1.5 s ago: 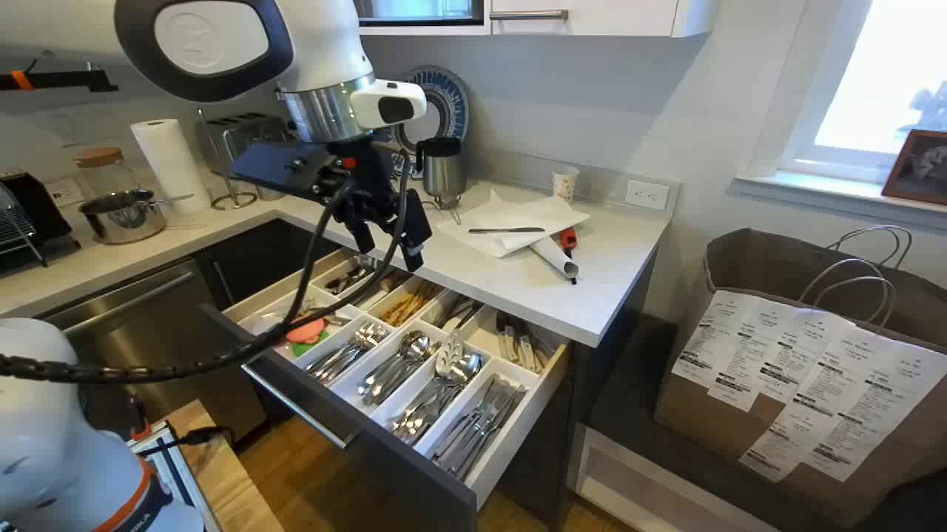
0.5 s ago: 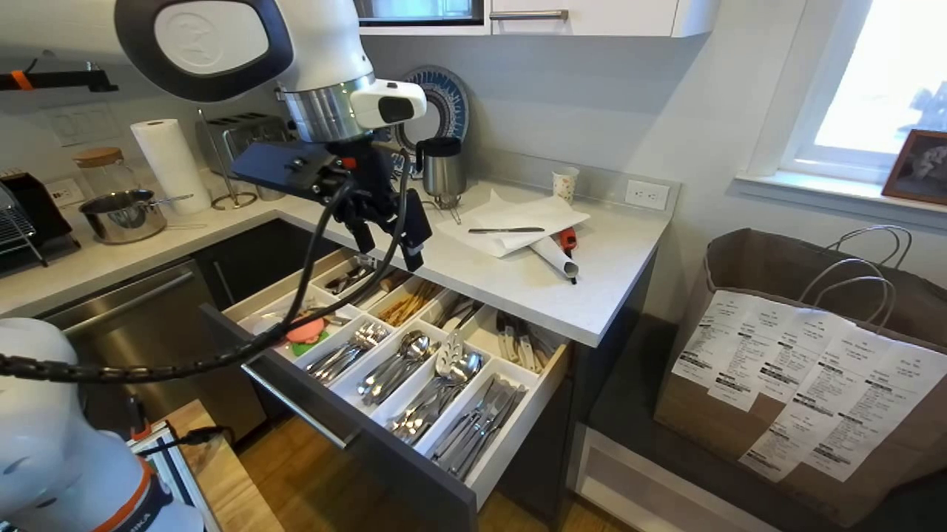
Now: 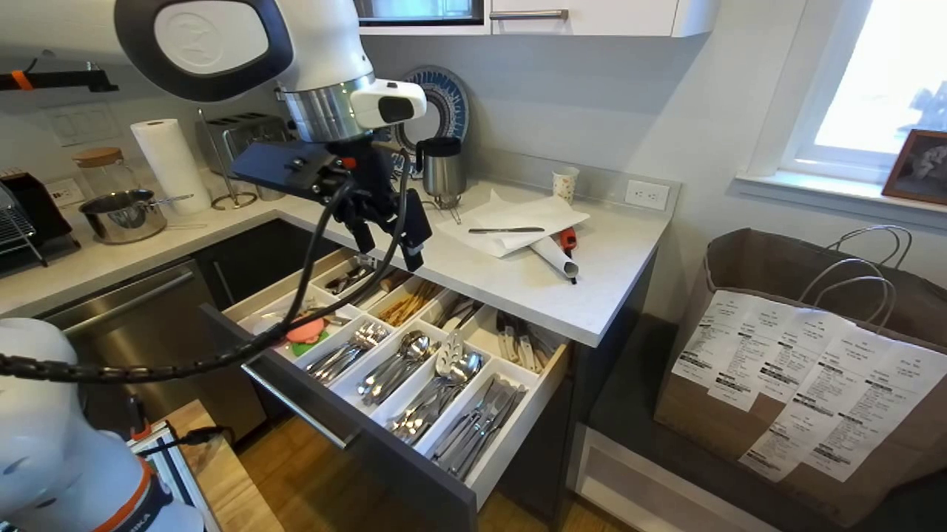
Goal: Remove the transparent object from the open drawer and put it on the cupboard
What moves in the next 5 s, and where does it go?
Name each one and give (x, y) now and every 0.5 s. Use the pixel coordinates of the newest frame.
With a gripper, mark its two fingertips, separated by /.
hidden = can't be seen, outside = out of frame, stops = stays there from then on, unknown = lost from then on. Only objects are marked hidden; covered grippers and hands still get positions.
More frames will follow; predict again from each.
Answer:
gripper: (416, 269)/(371, 253) (417, 267)/(371, 253) (406, 218)/(360, 214) (376, 195)/(333, 188) (364, 189)/(321, 181) (348, 202)/(307, 191) (313, 236)/(283, 216) (308, 252)/(285, 231) (307, 252)/(285, 229) (304, 269)/(297, 243) (293, 286)/(296, 263)

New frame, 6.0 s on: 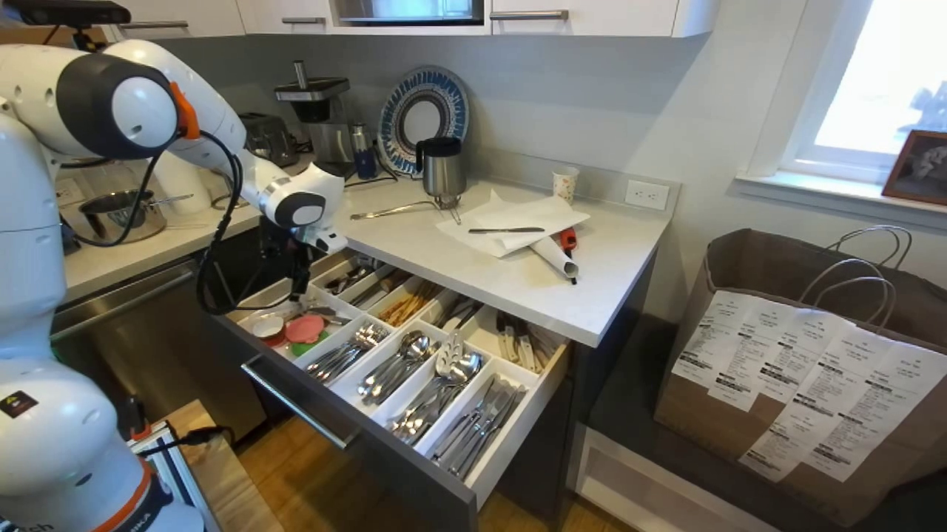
clear plastic piece: (280, 312) (280, 312) (280, 312) (278, 312) (272, 311) (263, 307) (259, 299) (268, 287) (289, 249) (311, 211) (334, 196)
gripper: (294, 300)/(292, 279) (298, 310)/(291, 289) (299, 310)/(293, 296) (299, 315)/(294, 303) (295, 312)/(292, 305) (282, 307)/(281, 300) (293, 291)/(293, 284) (294, 290)/(294, 283) (306, 256)/(306, 249) (335, 211)/(336, 202) (363, 200)/(367, 191)

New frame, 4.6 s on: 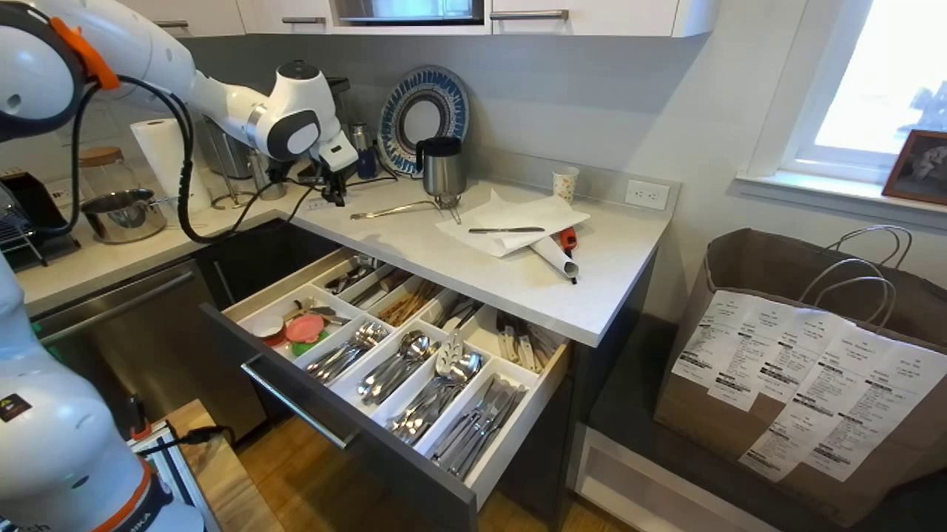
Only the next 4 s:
clear plastic piece: (315, 204) (339, 194) (349, 194) (370, 205) (385, 220) (395, 228) stops
gripper: (342, 206)/(344, 197) (363, 201)/(367, 192) (369, 199)/(373, 190) (389, 211)/(394, 203) (400, 224)/(405, 216) (405, 234)/(410, 226) (401, 232)/(412, 217) (368, 225)/(382, 205) (305, 216)/(316, 201)

